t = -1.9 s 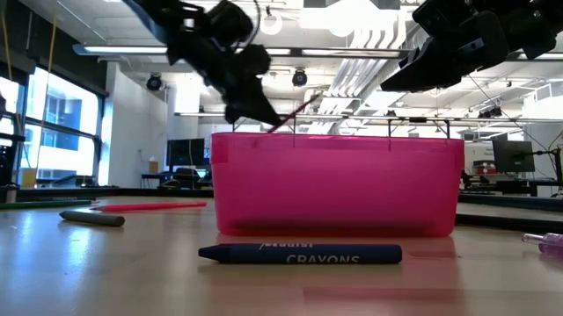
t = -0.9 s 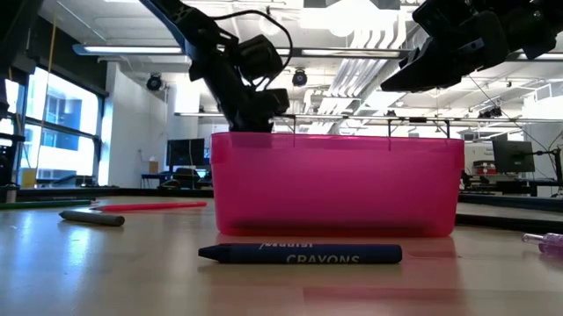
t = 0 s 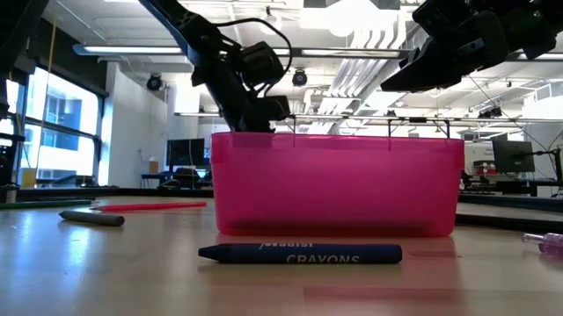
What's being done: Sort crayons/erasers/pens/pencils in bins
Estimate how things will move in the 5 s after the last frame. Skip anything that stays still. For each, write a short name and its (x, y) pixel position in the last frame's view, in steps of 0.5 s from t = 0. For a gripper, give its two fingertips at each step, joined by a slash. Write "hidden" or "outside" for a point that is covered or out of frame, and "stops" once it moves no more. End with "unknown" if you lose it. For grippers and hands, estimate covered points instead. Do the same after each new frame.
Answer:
pink plastic bin: (338, 184) (338, 184) (338, 184) (338, 184) (338, 184) (338, 184) (338, 184) (336, 184) (327, 185) (319, 185) (319, 185)
robot's left gripper: (275, 176)/(275, 176) (278, 190)/(278, 190) (278, 191)/(278, 190) (286, 151)/(286, 150) (284, 100)/(284, 100) (254, 84)/(254, 84) (217, 100)/(217, 100) (215, 99)/(215, 99) (201, 112)/(201, 112) (203, 116)/(203, 116) (204, 118)/(204, 118)
robot's right gripper: (381, 87)/(381, 87) (381, 87)/(381, 87) (381, 87)/(381, 87) (381, 87)/(381, 87) (375, 74)/(375, 74) (370, 75)/(370, 75) (377, 117)/(377, 117) (428, 140)/(428, 140) (434, 178)/(434, 178) (432, 185)/(432, 185) (549, 181)/(549, 181)

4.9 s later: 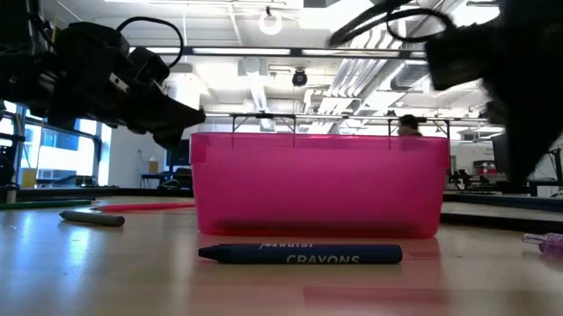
dark pencil: hidden hidden hidden hidden (530, 146) (475, 120) (384, 76) (293, 32) (291, 27) (288, 23) (282, 49)
robot's left gripper: (204, 118)/(204, 118) (204, 118)/(204, 118) (204, 118)/(204, 118) (204, 118)/(204, 118) (204, 118)/(204, 118) (205, 118)/(205, 118) (207, 104)/(207, 104) (250, 40)/(245, 30) (285, 23)/(279, 1) (310, 21)/(308, 11) (294, 52)/(294, 52)
robot's right gripper: (513, 186)/(513, 186) outside outside outside outside (429, 104)/(430, 106) (341, 36)/(342, 37) outside outside outside outside/(311, 2)

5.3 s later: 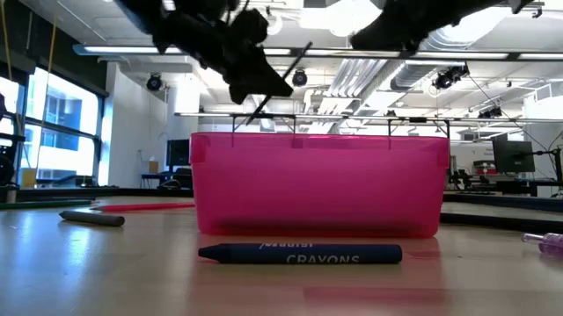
dark pencil: (278, 83) (293, 137) hidden hidden hidden hidden hidden hidden hidden hidden hidden
robot's left gripper: (291, 93)/(291, 93) (298, 153)/(298, 153) (295, 177)/(295, 177) (291, 181)/(291, 181) (291, 181)/(291, 181) (293, 179)/(294, 179) (295, 176)/(295, 176) (304, 139)/(304, 139) (253, 104)/(253, 104) (212, 98)/(212, 98) (211, 97)/(211, 97)
robot's right gripper: (349, 42)/(352, 46) (381, 81)/(381, 82) (385, 83)/(385, 83) (385, 83)/(385, 83) (385, 83)/(385, 83) (385, 82)/(385, 82) (386, 82)/(386, 82) (393, 89)/(393, 89) (399, 74)/(399, 74) (391, 97)/(391, 97) (477, 154)/(480, 160)

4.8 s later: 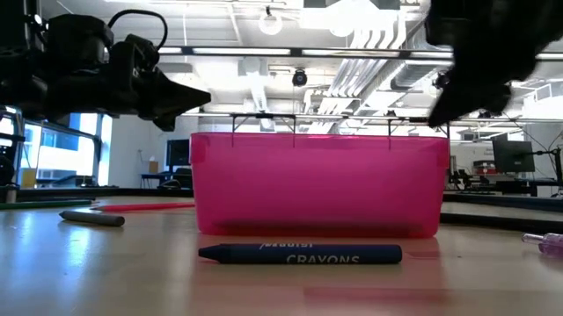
black pen: (505, 223) (505, 223) (505, 223) (510, 197) (471, 163) (400, 137) (328, 111) hidden hidden hidden hidden
robot's right gripper: (428, 125)/(428, 127) (496, 204)/(505, 207) (491, 236)/(494, 233) (499, 210)/(500, 209) (451, 124)/(452, 126) (360, 70)/(360, 73) (320, 98)/(320, 101) (312, 168)/(314, 169) (315, 195)/(317, 196) (332, 154)/(333, 162) (343, 104)/(342, 105)

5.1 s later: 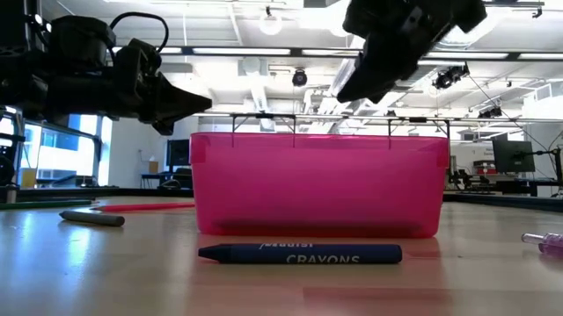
dark green crayon: (86, 199) (86, 199) (86, 199) (86, 199) (86, 199) (86, 199) (86, 199) (86, 199) (98, 199) (154, 199) (179, 199)
robot's left gripper: (212, 104)/(212, 104) (214, 126)/(214, 126) (211, 145)/(211, 145) (174, 138)/(174, 138) (118, 160)/(118, 160) (95, 184)/(99, 186) (95, 190)/(98, 191) (86, 200)/(89, 202) (94, 201)/(94, 201) (183, 191)/(183, 191) (208, 200)/(208, 200)
robot's right gripper: (338, 101)/(338, 101) (346, 98)/(346, 98) (363, 108)/(363, 108) (364, 106)/(364, 106) (364, 103)/(364, 103) (365, 101)/(365, 101) (365, 100)/(365, 100) stops

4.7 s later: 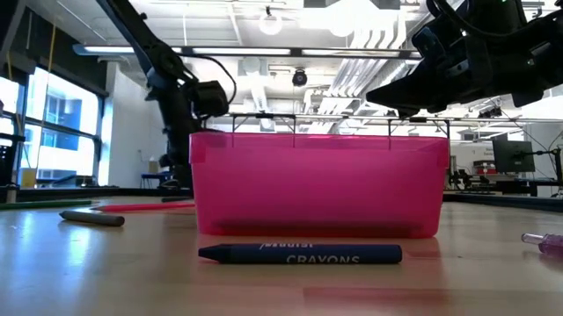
dark green crayon: (177, 199) (180, 199) (181, 199) (181, 199) (181, 199) (182, 196) (196, 170) (260, 111) hidden hidden hidden
robot's left gripper: (199, 196)/(200, 196) (205, 195)/(207, 195) (177, 179)/(180, 178) (176, 194)/(179, 195) (175, 204)/(177, 205) (177, 201)/(177, 201) (194, 162)/(195, 162) (257, 115)/(257, 115) (285, 165)/(285, 165) (282, 189)/(282, 189) (280, 191)/(282, 191)

